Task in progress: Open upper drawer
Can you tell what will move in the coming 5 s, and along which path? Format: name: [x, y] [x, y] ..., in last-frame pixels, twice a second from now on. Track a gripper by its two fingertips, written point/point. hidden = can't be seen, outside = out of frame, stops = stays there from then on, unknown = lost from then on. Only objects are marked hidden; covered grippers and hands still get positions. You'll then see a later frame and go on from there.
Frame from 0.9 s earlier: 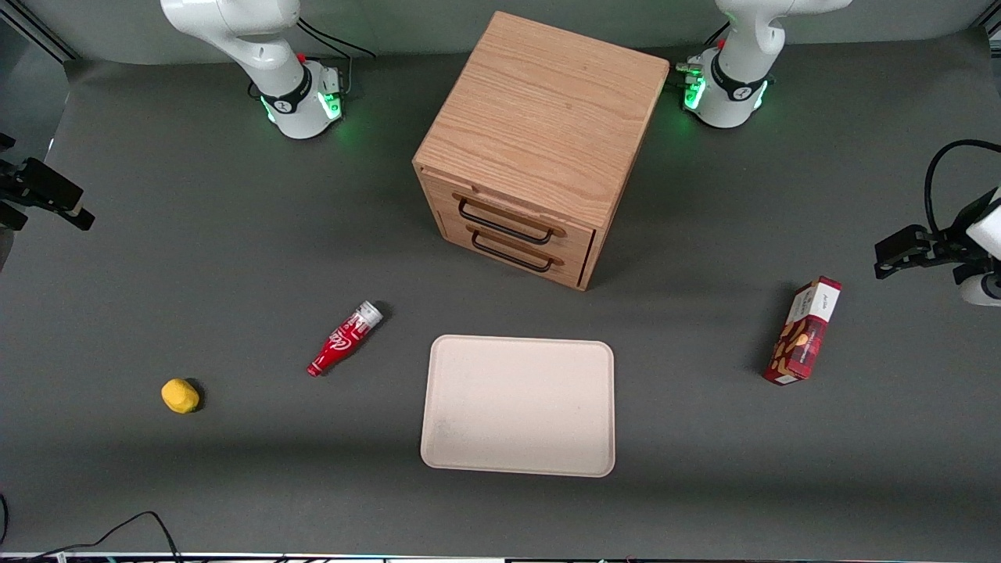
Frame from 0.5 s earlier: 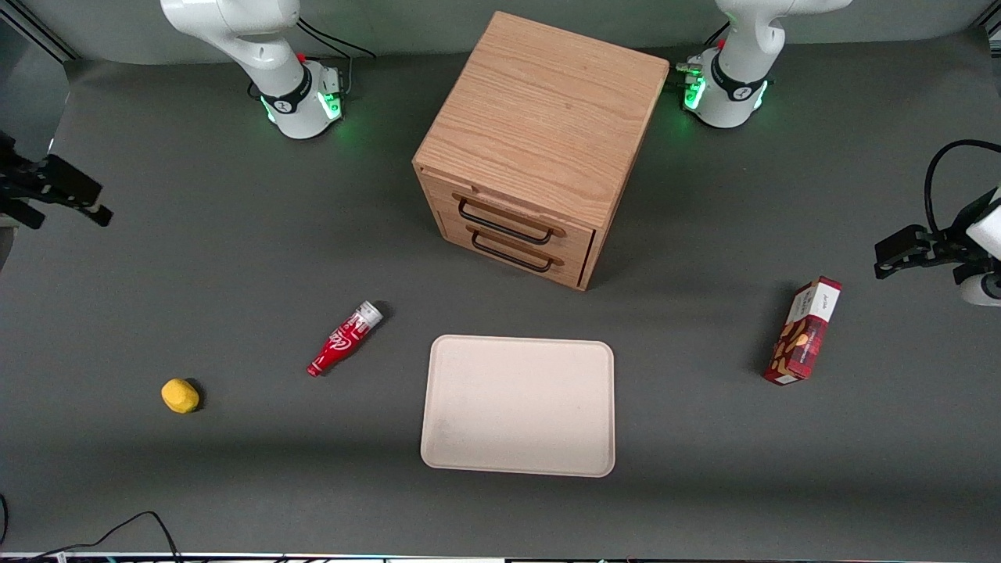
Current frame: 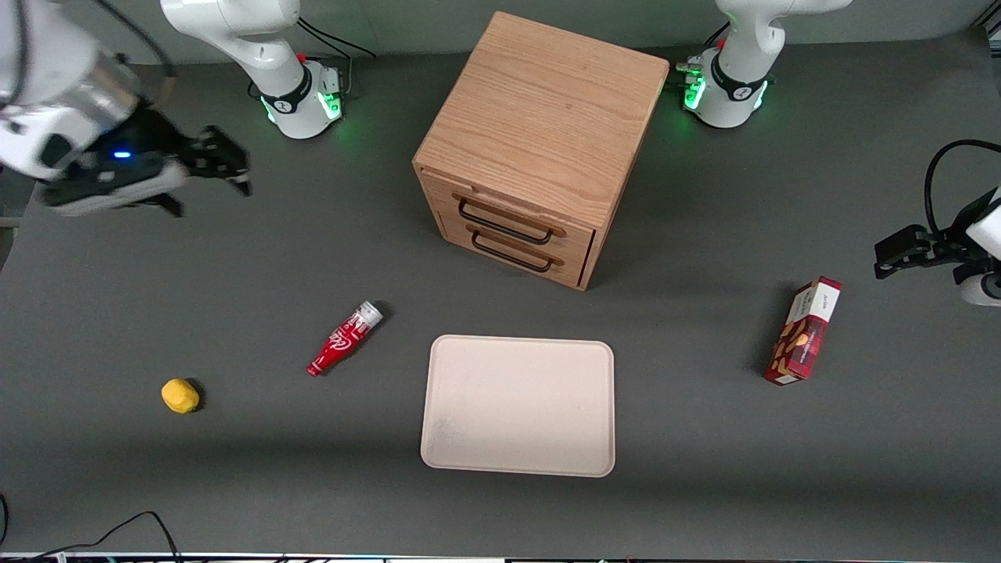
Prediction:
wooden upper drawer with black handle: [535, 152] [535, 152] [535, 152] [535, 152] [535, 152] [535, 152] [530, 161] [518, 187] [502, 221] [492, 248] [486, 260]
gripper: [184, 212]/[247, 192] [335, 226]/[383, 193] [396, 257]/[431, 221] [438, 262]/[469, 226] [469, 259]/[499, 223] [475, 258]/[505, 223] [472, 268]/[502, 232] [454, 298]/[486, 261] [423, 336]/[458, 299] [400, 363]/[436, 326] [384, 372]/[421, 335]

